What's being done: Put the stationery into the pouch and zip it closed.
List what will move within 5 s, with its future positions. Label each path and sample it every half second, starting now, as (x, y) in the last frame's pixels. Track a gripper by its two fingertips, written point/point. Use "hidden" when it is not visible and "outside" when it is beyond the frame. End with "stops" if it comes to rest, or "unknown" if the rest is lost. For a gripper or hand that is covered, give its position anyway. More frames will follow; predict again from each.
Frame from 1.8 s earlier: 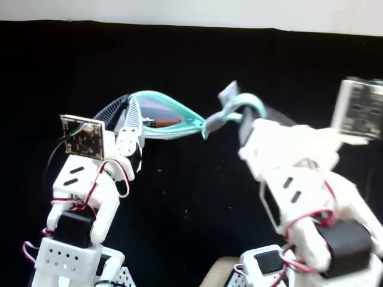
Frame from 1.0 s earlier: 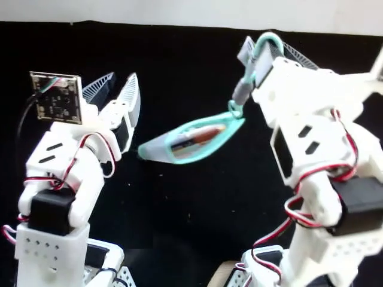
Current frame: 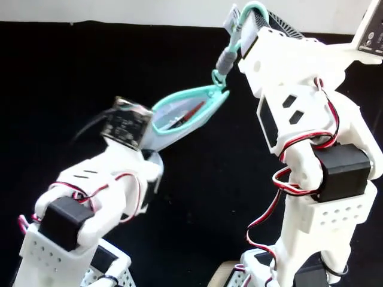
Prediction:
mint-trimmed mesh zipper pouch: (178, 121) (183, 121) (181, 115) (174, 108) (208, 128) (205, 128) (203, 135) (190, 136) (186, 138) (190, 148) (181, 149)
left gripper: (130, 139)/(154, 151) (145, 148)/(168, 163) (154, 132)/(174, 138) (155, 117)/(163, 121) (157, 118)/(163, 120) (159, 115)/(164, 117) (165, 102)/(169, 103) (165, 101)/(169, 103) (165, 105)/(169, 107) (165, 112)/(169, 114) (156, 106)/(160, 108)
right gripper: (254, 9)/(260, 7) (254, 8)/(260, 6) (252, 12)/(258, 10) (251, 16)/(257, 14) (263, 5)/(270, 2) (250, 12)/(257, 9) (216, 31)/(222, 27) (197, 36)/(204, 30) (195, 38)/(202, 32) (183, 51)/(189, 47) (166, 57)/(172, 52)

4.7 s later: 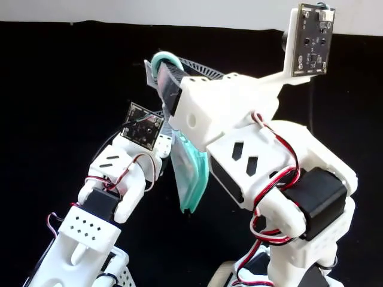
mint-trimmed mesh zipper pouch: (188, 151) (177, 148) (170, 150) (163, 152) (163, 152) (163, 152) (163, 152) (162, 152) (159, 150) stops
left gripper: (165, 111)/(169, 112) (150, 103)/(154, 105) (125, 99)/(130, 100) (101, 94)/(107, 96) (101, 119)/(121, 126) (102, 143)/(136, 156) (103, 167)/(150, 187) (127, 153)/(168, 173) (138, 147)/(166, 160) (140, 142)/(154, 148) (140, 141)/(157, 148)
right gripper: (163, 61)/(169, 57) (168, 55)/(174, 49) (168, 58)/(175, 53) (169, 62)/(175, 56) (169, 62)/(175, 56) (169, 62)/(175, 56) (169, 62)/(175, 56) (169, 62)/(176, 57) (169, 65)/(176, 60) (167, 68)/(174, 63) (164, 72)/(170, 69)

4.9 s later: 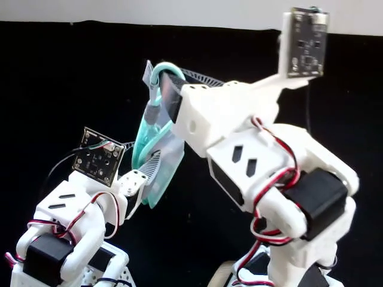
mint-trimmed mesh zipper pouch: (158, 148) (156, 145) (156, 142) (154, 144) (153, 147) (152, 149) stops
left gripper: (141, 142)/(160, 150) (136, 139)/(144, 142) (136, 141)/(144, 144) (136, 144)/(145, 147) (136, 147)/(147, 151) (136, 149)/(148, 154) (135, 148)/(147, 152) (133, 144)/(144, 147) (132, 144)/(143, 147) (132, 148)/(144, 151) (132, 148)/(143, 152)
right gripper: (164, 72)/(171, 68) (163, 73)/(169, 71) (223, 48)/(229, 46) (236, 37)/(242, 34) (249, 27)/(255, 23) (262, 16)/(267, 11) (253, 9)/(259, 4) (229, 5)/(234, 3) (227, 0)/(233, 0) (241, 0)/(247, 0) (239, 2)/(245, 0)

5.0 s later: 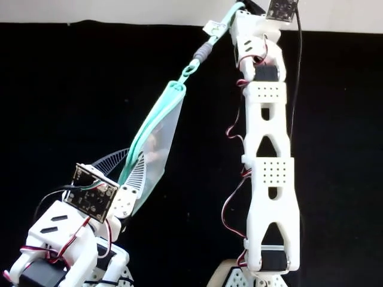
mint-trimmed mesh zipper pouch: (150, 148) (150, 149) (149, 149) (147, 149) (137, 156) (146, 164) (171, 170) (196, 176) stops
left gripper: (132, 148)/(143, 152) (131, 151)/(142, 155) (128, 155)/(139, 159) (125, 157)/(137, 160) (110, 145)/(131, 149) (96, 138)/(124, 142) (88, 138)/(119, 142) (80, 139)/(113, 142) (84, 140)/(100, 142) (85, 143)/(90, 143) (81, 154)/(85, 154)
right gripper: (239, 2)/(245, 0) (246, 23)/(266, 25) (252, 56)/(277, 59) (262, 64)/(290, 69) (266, 56)/(296, 63) (256, 70)/(288, 75) (241, 96)/(274, 97) (226, 123)/(260, 119) (223, 126)/(251, 123) (223, 133)/(245, 130) (238, 155)/(248, 152)

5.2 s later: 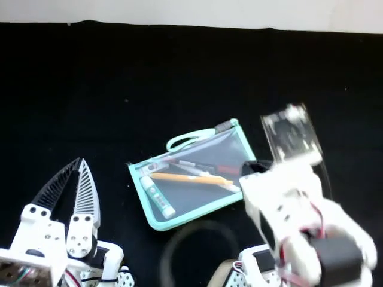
left gripper: (80, 158)/(84, 158) (62, 163)/(67, 164) (32, 169)/(37, 169) (67, 164)/(73, 165) (73, 174)/(78, 174) (78, 183)/(83, 183) (81, 188)/(86, 188) stops
right gripper: (244, 163)/(250, 161) (251, 182)/(256, 180) (260, 178)/(266, 177) (246, 178)/(252, 176) (249, 187)/(254, 186) (252, 196)/(257, 196) (253, 202)/(259, 202) stops

